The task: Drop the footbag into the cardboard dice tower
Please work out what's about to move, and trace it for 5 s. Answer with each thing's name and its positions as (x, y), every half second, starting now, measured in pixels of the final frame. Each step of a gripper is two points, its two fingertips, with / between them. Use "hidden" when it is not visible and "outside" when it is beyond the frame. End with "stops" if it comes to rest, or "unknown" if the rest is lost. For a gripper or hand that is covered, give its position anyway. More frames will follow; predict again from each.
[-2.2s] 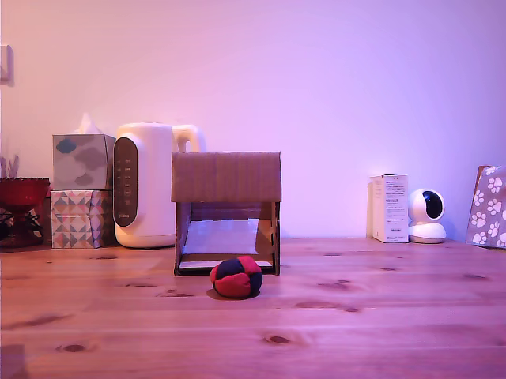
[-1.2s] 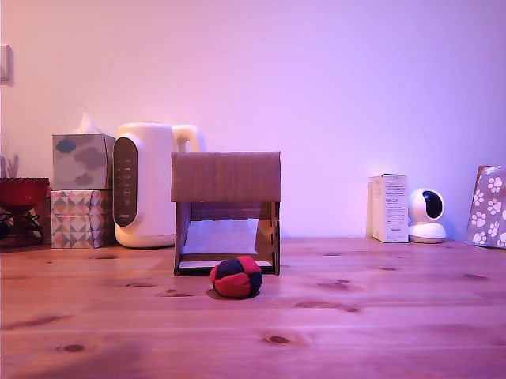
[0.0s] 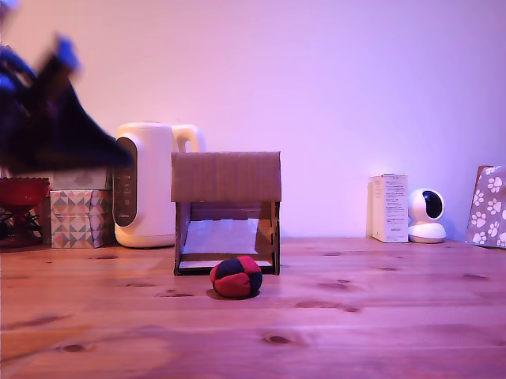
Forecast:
red and navy footbag: (236, 277) (236, 277) (236, 277) (236, 277) (238, 276) (231, 193) (223, 109) (224, 94) (229, 124) (231, 136) (227, 188)
gripper: (134, 164)/(134, 163) (190, 204)/(191, 204) (197, 224)/(236, 211) (218, 256)/(264, 248) (231, 284)/(251, 283) (232, 235)/(244, 233) (220, 106)/(231, 101) (217, 73)/(228, 70) (226, 124)/(235, 122) (227, 127)/(242, 125) (218, 141)/(234, 138)

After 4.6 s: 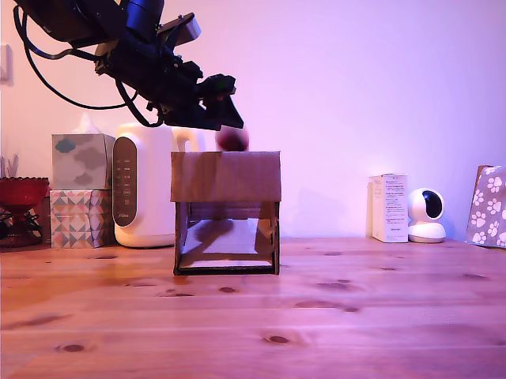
red and navy footbag: (232, 138) (225, 201) (219, 264) (218, 270) (218, 270) (218, 270) (218, 270) (218, 269) (217, 268) (217, 267) (216, 208)
gripper: (224, 128)/(245, 125) (216, 127)/(225, 125) (209, 108)/(210, 107) (199, 131)/(199, 131) (182, 200)/(182, 200) (192, 193)/(192, 193) (184, 235)/(210, 231) (198, 242)/(238, 238) (205, 266)/(246, 266) (220, 270)/(226, 270) (221, 222)/(225, 221)

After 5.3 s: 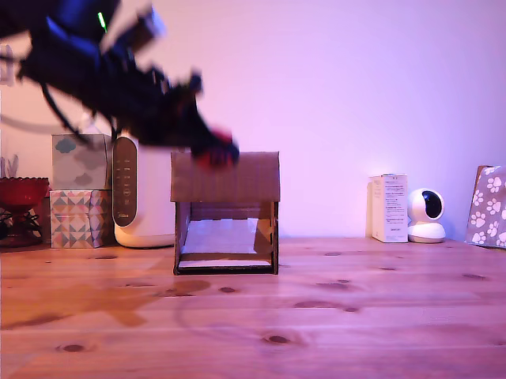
red and navy footbag: (215, 149) (216, 69) (217, 132) (218, 195) (212, 239) (202, 265) stops
gripper: (220, 153)/(224, 151) (218, 67)/(222, 65) (224, 115)/(227, 114) (224, 131)/(233, 129) (211, 123)/(231, 116) (218, 104)/(219, 104) (216, 126)/(216, 126) (171, 172)/(172, 171) (150, 203)/(151, 203) (171, 196)/(171, 196) (172, 232)/(181, 230)

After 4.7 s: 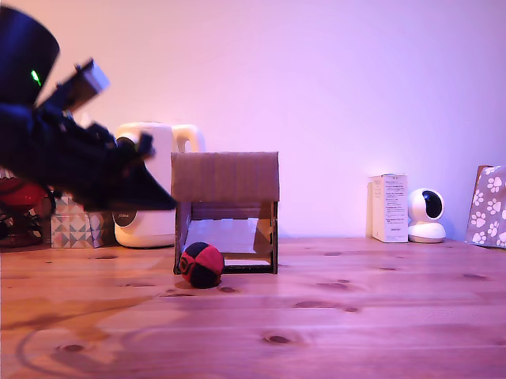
red and navy footbag: (202, 265) (202, 265) (202, 265) (202, 254) (197, 200) (196, 131) (205, 86) (213, 103) (212, 148) (221, 235) (225, 267)
gripper: (175, 207)/(176, 207) (173, 225)/(202, 218) (186, 242)/(226, 234) (198, 281)/(228, 275) (204, 243)/(212, 240) (201, 143)/(209, 140) (203, 88)/(210, 85) (225, 103)/(231, 100) (213, 150)/(222, 147) (200, 146)/(236, 133) (213, 112)/(215, 110)

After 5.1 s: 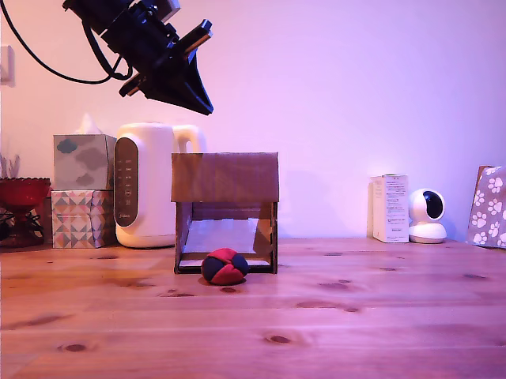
red and navy footbag: (225, 267) (225, 267) (225, 267) (225, 267) (225, 267) (225, 267) (225, 267) (225, 267) (217, 258) (211, 193) (207, 92)
gripper: (213, 113)/(215, 113) (206, 99)/(207, 98) (172, 158)/(172, 158) (158, 199)/(159, 199) (186, 192)/(186, 192) (176, 234)/(214, 225) (203, 252)/(247, 247) (206, 274)/(249, 273) (221, 272)/(232, 272) (211, 224)/(220, 220) (208, 93)/(217, 88)

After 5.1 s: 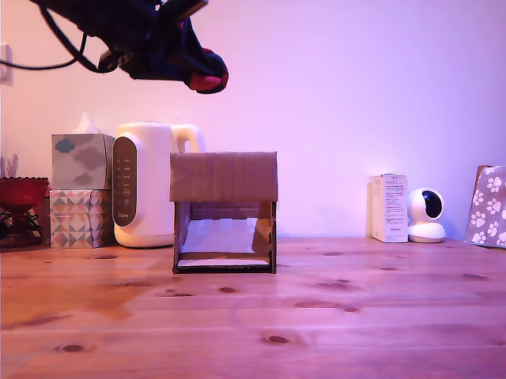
red and navy footbag: (206, 72) (214, 73) (221, 125) (200, 236) (192, 261) (188, 264) stops
gripper: (209, 78)/(217, 73) (214, 78)/(222, 75) (222, 129)/(230, 127) (208, 132)/(241, 124) (219, 136)/(224, 134) (223, 105)/(223, 105) (215, 143)/(215, 143) (168, 150)/(169, 150) (128, 201)/(129, 201) (151, 183)/(151, 183) (155, 236)/(160, 235)

